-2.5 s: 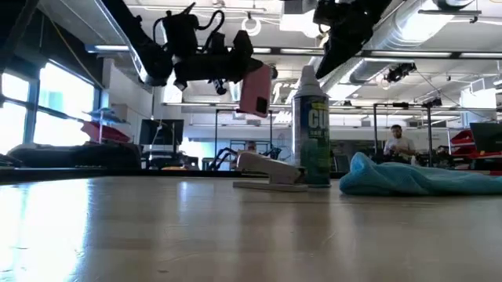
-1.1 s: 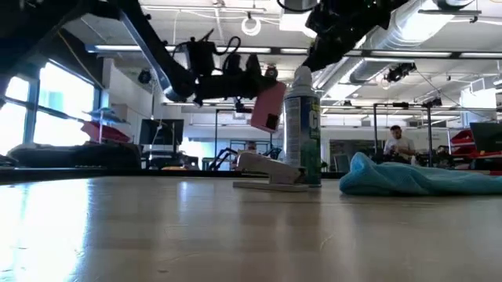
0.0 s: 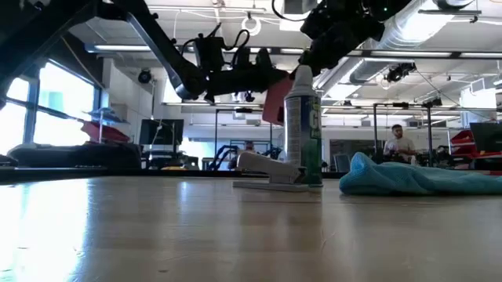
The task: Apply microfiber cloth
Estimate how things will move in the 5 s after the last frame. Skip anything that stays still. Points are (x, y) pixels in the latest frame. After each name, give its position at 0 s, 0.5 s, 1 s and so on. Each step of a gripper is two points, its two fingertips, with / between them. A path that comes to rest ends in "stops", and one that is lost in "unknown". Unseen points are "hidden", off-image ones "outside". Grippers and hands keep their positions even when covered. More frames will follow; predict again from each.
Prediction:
phone in pink case: (280, 101) (280, 100) (280, 100) (280, 100) (278, 101) (285, 100) (291, 114) (285, 109) (279, 106) (280, 115) (275, 116)
left gripper: (288, 74)/(285, 78) (288, 74)/(285, 78) (289, 74)/(285, 78) (289, 74)/(285, 78) (289, 75)/(285, 79) (293, 75)/(290, 79) (296, 92)/(293, 95) (287, 88)/(285, 91) (277, 87)/(276, 90) (286, 92)/(283, 95) (283, 91)/(280, 94)

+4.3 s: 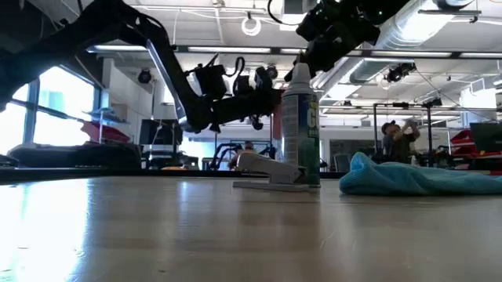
phone in pink case: (286, 115) (271, 116) (280, 115) (283, 93) (274, 65) (263, 65) (261, 83) (264, 91) (266, 95) (265, 95) (265, 84)
left gripper: (290, 92)/(287, 96) (278, 92)/(276, 95) (290, 91)/(287, 94) (285, 70)/(283, 74) (278, 39)/(275, 43) (274, 38)/(271, 42) (279, 55)/(276, 59) (286, 63)/(282, 66) (290, 66)/(286, 69) (291, 67)/(287, 70) (289, 57)/(285, 60)
right gripper: (285, 78)/(305, 78) (285, 78)/(305, 78) (285, 78)/(305, 78) (285, 78)/(305, 78) (290, 58)/(300, 58) (306, 59)/(316, 59) (310, 59)/(320, 59) (310, 63)/(317, 64) (317, 78)/(321, 79) (306, 79)/(311, 81) (307, 60)/(312, 61)

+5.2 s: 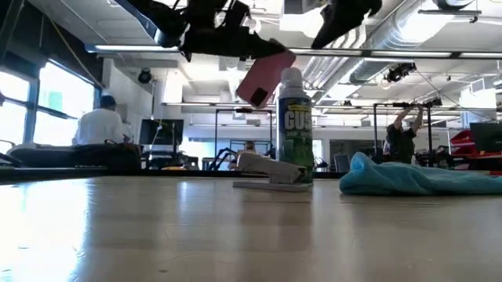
phone in pink case: (266, 78) (272, 58) (277, 56) (281, 35) (292, 4) hidden hidden (309, 2) (309, 4) (309, 5) (307, 8)
left gripper: (287, 49)/(284, 53) (288, 28)/(284, 32) (293, 26)/(289, 30) (296, 11)/(291, 14) (304, 0)/(300, 0) (310, 0)/(307, 0) (311, 0)/(309, 0) (314, 9)/(311, 0) (315, 11)/(312, 2) (315, 12)/(312, 2) (315, 18)/(312, 1)
right gripper: (311, 47)/(316, 49) (319, 64)/(323, 67) (320, 85)/(323, 87) (329, 50)/(333, 55) (331, 18)/(335, 34) (318, 0)/(316, 19) (307, 0)/(306, 23) (303, 0)/(302, 16) (295, 0)/(294, 19) (281, 0)/(281, 17) (280, 2)/(280, 14)

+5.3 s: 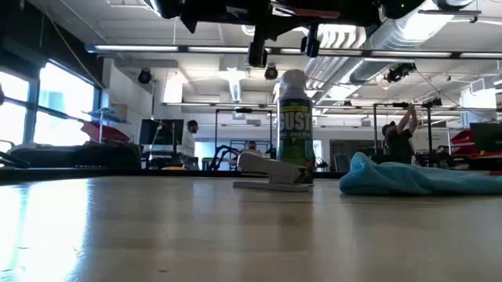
phone in pink case: (306, 9) (332, 16) (358, 22) (359, 47) (348, 76) (353, 73) (367, 81) (381, 89) (392, 95) (396, 96) (398, 97)
left gripper: (315, 22)/(312, 0) (299, 36)/(296, 26) (282, 49)/(279, 52) (278, 73)/(275, 80) (282, 96)/(278, 102) (284, 93)/(278, 95) (291, 84)/(283, 87) (298, 76)/(288, 78) (306, 71)/(292, 73) (315, 76)/(296, 78) (308, 76)/(290, 76)
right gripper: (280, 4)/(280, 13) (307, 6)/(308, 9) (334, 7)/(336, 5) (336, 28)/(339, 24) (325, 54)/(329, 50) (332, 50)/(336, 47) (345, 59)/(349, 56) (358, 68)/(362, 65) (369, 76)/(373, 72) stops

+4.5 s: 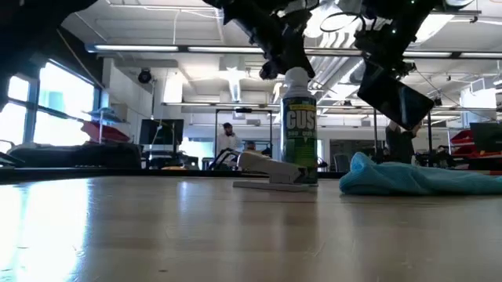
phone in pink case: (396, 96) (398, 97) (398, 97) (395, 96) (380, 92) (373, 89) (374, 90) (375, 90) (377, 91) stops
green air duster can: (299, 129) (293, 128) (292, 128) (291, 128) (289, 128) (287, 128) (283, 128) (279, 127) stops
left gripper: (315, 76)/(296, 78) (308, 76)/(290, 76) (304, 74)/(288, 75) (300, 72)/(286, 74) (299, 72)/(284, 74) (297, 72)/(282, 73) (292, 70)/(278, 72) (287, 69)/(273, 70) stops
right gripper: (372, 77)/(376, 74) (373, 78)/(376, 74) (373, 78)/(376, 74) (370, 77)/(374, 74) (356, 73)/(360, 70) (348, 71)/(352, 67) (349, 71)/(353, 68) (350, 71)/(354, 68) (352, 72)/(356, 69) stops

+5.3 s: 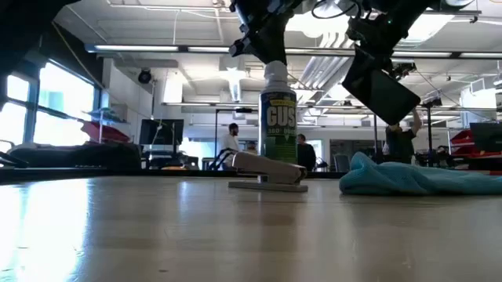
phone in pink case: (381, 92) (382, 92) (370, 98) (356, 106) (344, 111) (341, 109) (338, 106) (338, 111) (335, 117) (321, 113) (329, 99)
right gripper: (355, 74)/(359, 70) (355, 74)/(359, 70) (345, 79)/(349, 76) (333, 85)/(337, 82) (323, 89)/(327, 86) (322, 86)/(326, 83) (322, 83)/(326, 80) (321, 89)/(325, 85) (318, 94)/(322, 91) (310, 90)/(314, 87) (316, 76)/(320, 74)

